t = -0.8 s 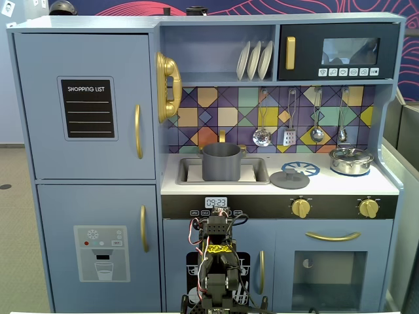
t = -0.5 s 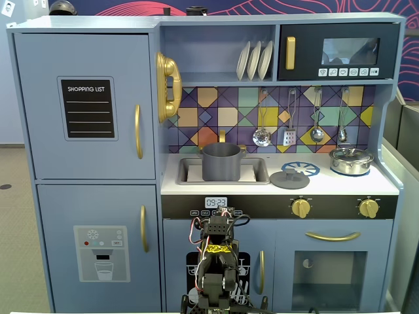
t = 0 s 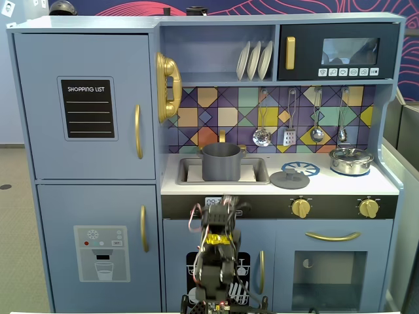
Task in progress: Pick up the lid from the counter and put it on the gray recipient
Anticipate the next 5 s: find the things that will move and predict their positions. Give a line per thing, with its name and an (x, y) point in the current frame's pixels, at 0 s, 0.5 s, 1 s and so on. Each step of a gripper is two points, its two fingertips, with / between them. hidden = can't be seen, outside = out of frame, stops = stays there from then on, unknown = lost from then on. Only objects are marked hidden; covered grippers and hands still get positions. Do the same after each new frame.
gray pot lid: (289, 179) (289, 179) (289, 179) (289, 179) (289, 179) (291, 179) (294, 174) (273, 142) (245, 143) (223, 144) (222, 147)
black robot gripper: (230, 222)/(234, 223) (261, 182)/(270, 184) (274, 175)/(287, 175) (283, 173)/(294, 173) (287, 173)/(297, 174) (289, 172)/(295, 173) (291, 168)/(297, 168) (270, 136)/(276, 137) (242, 136)/(248, 137) (219, 138)/(226, 138) (219, 141)/(227, 142)

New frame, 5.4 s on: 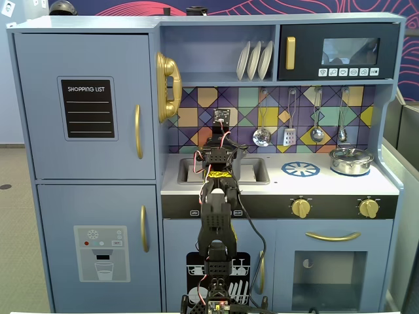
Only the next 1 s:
black robot gripper: (218, 141)/(228, 142) (220, 178)/(227, 179) (221, 215)/(226, 216)

